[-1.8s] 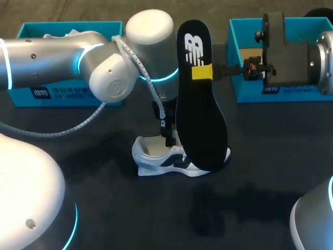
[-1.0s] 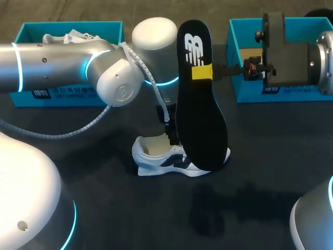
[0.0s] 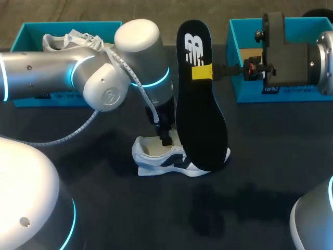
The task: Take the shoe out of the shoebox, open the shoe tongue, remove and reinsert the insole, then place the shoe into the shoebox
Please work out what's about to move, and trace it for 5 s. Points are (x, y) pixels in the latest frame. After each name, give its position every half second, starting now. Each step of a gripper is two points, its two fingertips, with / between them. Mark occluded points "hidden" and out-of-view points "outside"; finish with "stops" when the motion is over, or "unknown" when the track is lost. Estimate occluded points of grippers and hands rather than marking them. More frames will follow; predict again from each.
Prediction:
white sneaker: (180, 156) (178, 155) (170, 148) (168, 142) (160, 140) (167, 141) (173, 144) (176, 149) (174, 152) stops
black and blue insole: (200, 98) (200, 98) (200, 98) (200, 98) (200, 98) (200, 98) (200, 98) (200, 98) (200, 98) (202, 94) (216, 79)
robot's left gripper: (169, 132)/(170, 146) (171, 142)/(170, 143) (168, 133)/(167, 134) (169, 129)/(168, 130) (168, 128)/(167, 128) (175, 127)/(174, 127) (181, 132)/(180, 131) (183, 138)/(182, 138) (194, 138)/(181, 136) (207, 113)/(179, 112) (211, 92)/(182, 93)
robot's right gripper: (192, 74)/(192, 74) (192, 74)/(192, 74) (192, 74)/(192, 74) (192, 74)/(192, 74) (192, 74)/(192, 74) (192, 74)/(192, 74) (192, 74)/(192, 74) (192, 74)/(192, 74) (192, 74)/(192, 74) (192, 74)/(192, 74) (210, 53)/(210, 53)

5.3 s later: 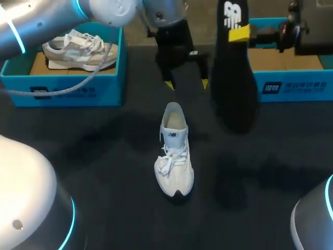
black and blue insole: (234, 65) (255, 64) (256, 62) (244, 57) (232, 61) (213, 63) (213, 66) (212, 68) (202, 67) (195, 68) (191, 68)
robot's left gripper: (204, 86)/(176, 88) (203, 87)/(175, 89) (207, 77)/(181, 87) (204, 60)/(185, 78) (202, 51)/(191, 71) (209, 47)/(205, 67) (214, 51)/(212, 65) (218, 59)/(218, 60) (210, 58)/(210, 59) (199, 60)/(199, 62) (195, 60)/(195, 61)
robot's right gripper: (230, 37)/(230, 38) (251, 38)/(251, 39) (251, 37)/(251, 38) (241, 34)/(241, 34) (230, 38)/(230, 39) (210, 38)/(210, 39) (209, 41)/(209, 42) (207, 43)/(207, 44) (217, 40)/(218, 61) (232, 47)/(233, 72) (238, 47)/(236, 71)

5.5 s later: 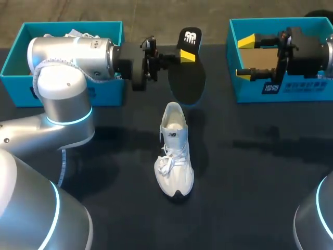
black and blue insole: (187, 68) (185, 64) (182, 52) (184, 45) (181, 46) (180, 50) (182, 58) (183, 65) (188, 67) (191, 67) (193, 67)
robot's left gripper: (195, 59)/(194, 61) (192, 56)/(192, 58) (192, 47)/(192, 49) (191, 44)/(191, 46) (189, 51)/(189, 52) (187, 51)/(187, 51) (190, 55)/(189, 54) (190, 60)/(190, 58) (193, 59)/(193, 57) (199, 59)/(199, 57) (200, 59)/(200, 57)
robot's right gripper: (238, 47)/(236, 71) (238, 46)/(236, 71) (237, 46)/(236, 71) (238, 47)/(236, 71) (238, 47)/(236, 71) (238, 47)/(236, 71) (238, 47)/(236, 71) (232, 40)/(237, 64) (219, 28)/(234, 50) (204, 25)/(230, 44) (187, 30)/(220, 42)

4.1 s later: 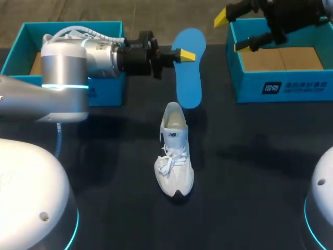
robot's right gripper: (216, 26)/(234, 47) (202, 25)/(229, 43) (184, 30)/(218, 42) (184, 36)/(220, 41) (179, 38)/(215, 41) (177, 38)/(213, 40) (178, 38)/(214, 40) (188, 31)/(223, 36) (203, 26)/(237, 36) (210, 20)/(239, 35) (220, 21)/(241, 40)

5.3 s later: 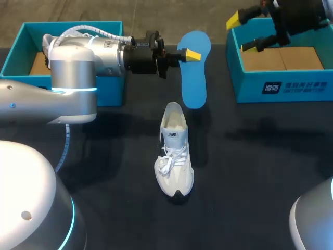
black and blue insole: (194, 68) (194, 69) (194, 69) (191, 61) (187, 46) (187, 37) (188, 35) (187, 41) (186, 49) (191, 49) (201, 48)
robot's left gripper: (200, 59)/(200, 57) (200, 59)/(200, 57) (200, 59)/(200, 57) (196, 56)/(196, 55) (192, 46)/(193, 46) (193, 43)/(194, 44) (194, 42)/(194, 44) (195, 43)/(195, 45) (195, 46)/(194, 48) (196, 44)/(196, 46) (207, 42)/(206, 43)
robot's right gripper: (228, 28)/(241, 48) (237, 35)/(241, 57) (240, 42)/(243, 63) (240, 42)/(243, 64) (240, 42)/(243, 64) (240, 42)/(243, 64) (240, 42)/(243, 64) (240, 42)/(243, 64) (240, 42)/(243, 64) (238, 41)/(240, 63) (224, 42)/(227, 63)

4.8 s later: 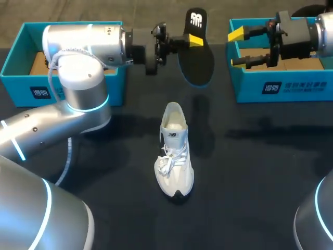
black and blue insole: (196, 49) (208, 46) (215, 47) (221, 48) (222, 49) (223, 49) (217, 44) (209, 42) (201, 43) (198, 44) (198, 44)
robot's left gripper: (202, 44)/(201, 45) (213, 40)/(213, 41) (223, 40)/(223, 41) (227, 41)/(227, 42) (227, 41)/(227, 45) (214, 32)/(212, 52) (190, 47)/(186, 68) (172, 59)/(165, 78) (156, 64)/(144, 82) (145, 51)/(132, 78) (144, 51)/(133, 80)
robot's right gripper: (229, 40)/(232, 62) (222, 43)/(225, 64) (220, 50)/(221, 60) (218, 51)/(219, 59) (219, 53)/(219, 54) (223, 58)/(223, 59) (215, 56)/(215, 56) (202, 59)/(202, 59) (195, 60)/(195, 59) stops

